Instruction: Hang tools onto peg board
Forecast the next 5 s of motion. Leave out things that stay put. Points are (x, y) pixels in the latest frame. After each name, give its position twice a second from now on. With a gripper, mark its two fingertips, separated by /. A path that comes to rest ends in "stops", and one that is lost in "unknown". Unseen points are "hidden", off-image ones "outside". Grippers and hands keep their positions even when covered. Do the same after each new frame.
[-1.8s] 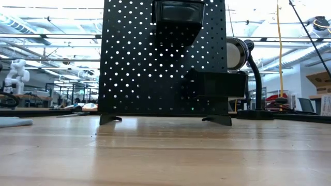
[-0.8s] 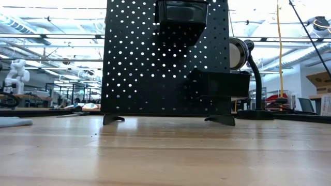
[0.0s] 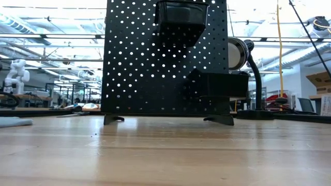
black-handled pliers: hidden hidden hidden hidden hidden hidden hidden hidden (164, 83) (168, 106) (172, 135)
right gripper: outside outside outside outside outside outside outside outside (176, 66)/(168, 76) (171, 90)/(165, 93) (164, 120)/(162, 114)

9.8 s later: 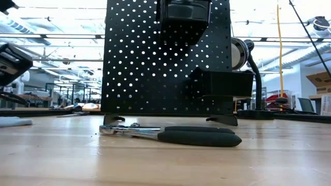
silver combination wrench: hidden hidden hidden hidden (11, 143) (11, 143) (18, 144) (36, 141) (36, 141) (47, 138) (57, 135)
left gripper: outside outside outside outside (74, 126)/(90, 123) (0, 92)/(14, 92) (6, 125)/(10, 122) (49, 136)/(70, 129) (32, 121)/(38, 119) (44, 99)/(54, 99) (57, 77)/(69, 80)

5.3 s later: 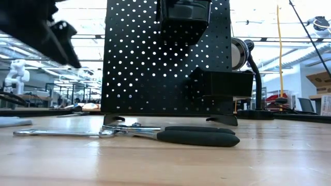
silver combination wrench: (64, 133) (64, 133) (64, 133) (62, 134) (58, 134) (53, 133) (52, 133) (51, 134) (48, 134) (48, 134) (51, 131)
left gripper: (64, 64)/(79, 68) outside outside outside outside outside outside outside outside outside (46, 41)/(63, 50)
right gripper: outside (53, 117)/(69, 113) (57, 130)/(74, 123) (62, 138)/(72, 132) (63, 127)/(68, 124) (63, 109)/(67, 107) (64, 119)/(73, 115) (67, 134)/(79, 128) (68, 139)/(73, 135) (69, 134)/(74, 130) (73, 109)/(76, 109)

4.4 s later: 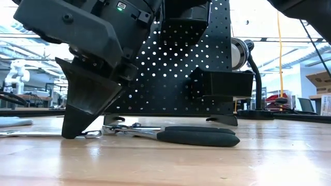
silver combination wrench: (48, 134) (50, 132) (52, 131) (52, 132) (52, 132) (52, 132) (52, 132) (54, 132) (60, 131) (65, 131) (63, 131)
left gripper: outside outside (27, 47)/(50, 59) (3, 69)/(35, 81) (6, 103)/(38, 106) (4, 126)/(39, 126) (7, 132)/(42, 130) (13, 131)/(44, 129) (27, 130)/(47, 129) (40, 130)/(50, 128) (41, 130)/(47, 129)
right gripper: (68, 138)/(73, 134) (72, 114)/(76, 113) (67, 96)/(71, 97) (48, 98)/(55, 97) (38, 108)/(49, 108) (43, 109)/(53, 108) (43, 109)/(53, 108) (48, 111)/(59, 110) (60, 117)/(72, 114) (72, 123)/(86, 118) (79, 131)/(90, 126)

